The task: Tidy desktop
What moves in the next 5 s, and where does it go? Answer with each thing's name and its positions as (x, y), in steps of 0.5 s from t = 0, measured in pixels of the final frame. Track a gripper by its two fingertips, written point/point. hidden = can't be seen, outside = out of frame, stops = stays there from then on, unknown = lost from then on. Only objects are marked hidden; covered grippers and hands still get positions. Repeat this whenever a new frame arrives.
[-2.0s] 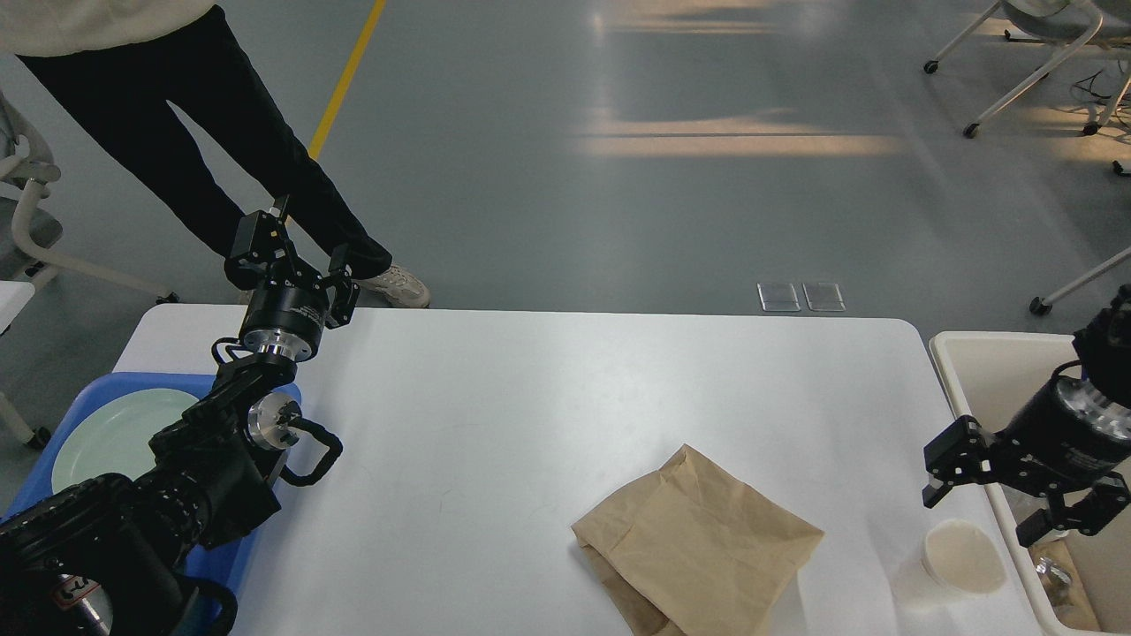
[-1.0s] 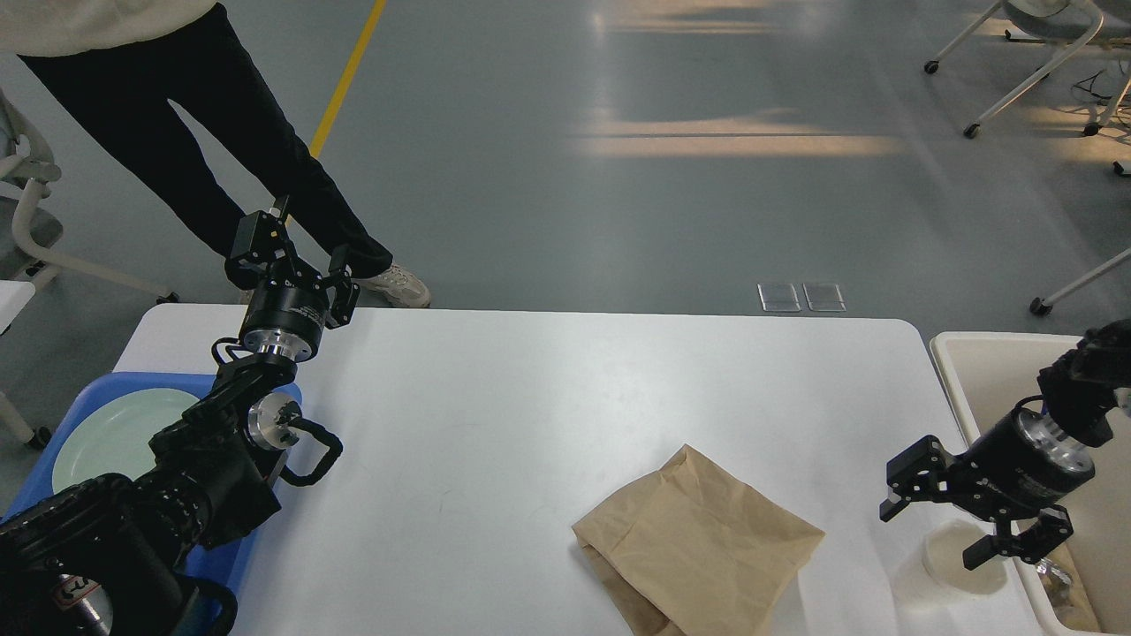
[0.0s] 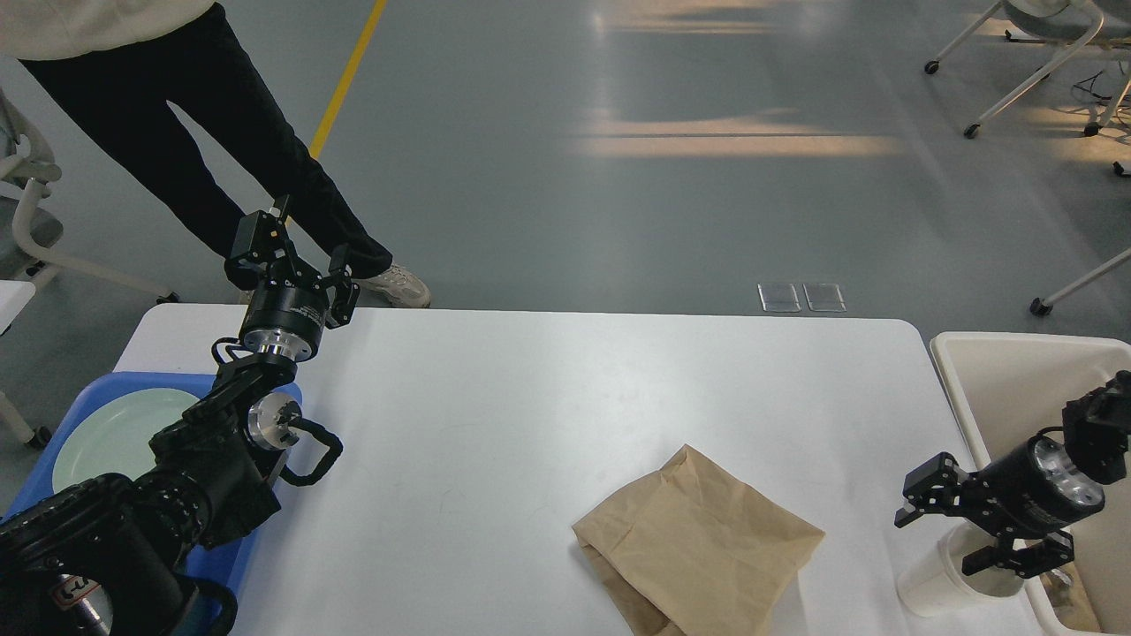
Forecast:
white paper cup: (958, 571) (961, 538) (988, 483) (1067, 332) hidden hidden (1080, 448) hidden hidden hidden hidden
robot's right gripper: (924, 557)/(924, 557) (926, 559)/(926, 559) (981, 447)/(981, 447) (1120, 226)/(1120, 226) outside outside outside (1096, 386)/outside (996, 316)/(1072, 358) (866, 250)/(951, 266) (783, 277)/(869, 275)

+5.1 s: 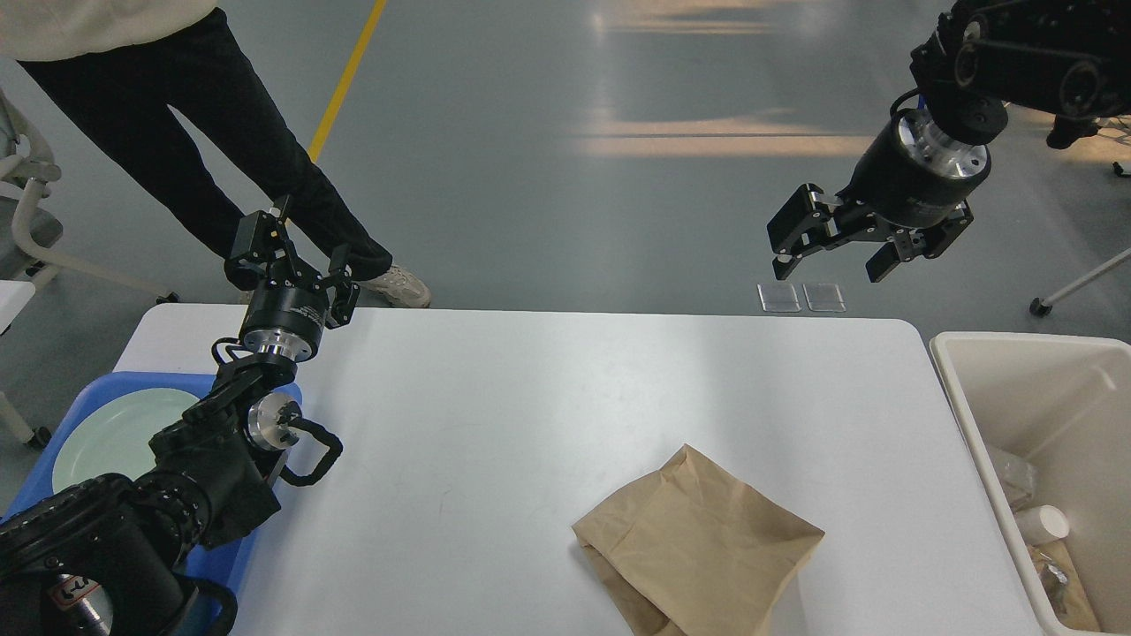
brown paper bag: (695, 549) (695, 549) (695, 549) (695, 549) (693, 551) (682, 556) (672, 550) (682, 521) (766, 391) (868, 248) (979, 203)
robot's right gripper: (773, 282)/(859, 279) (742, 353)/(826, 343) (733, 471)/(810, 460) (721, 500)/(796, 494) (721, 518)/(766, 517) (713, 522)/(753, 524) (731, 511)/(731, 511) (737, 466)/(737, 466) (801, 335)/(801, 335) (912, 156)/(912, 156) (1084, 150)/(1084, 150)

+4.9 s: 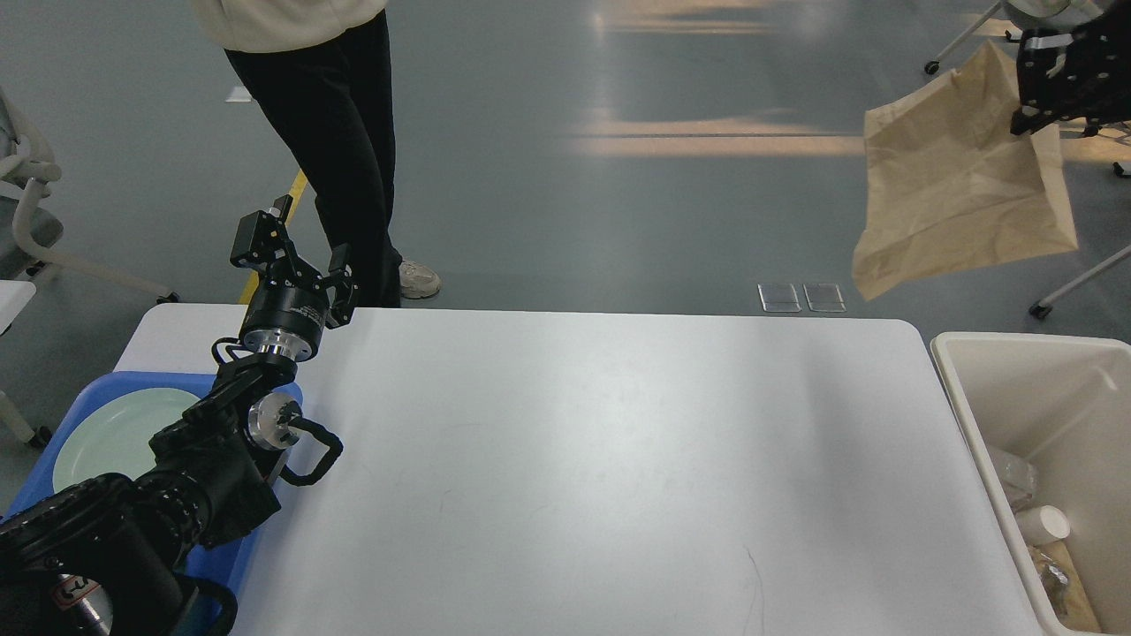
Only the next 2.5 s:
brown paper bag: (963, 177) (1019, 274) (1076, 371) (1093, 460) (1059, 499) (1062, 516)
robot's right gripper: (1034, 129)/(1034, 129) outside outside outside (1074, 375)/outside (857, 188)/(868, 250)

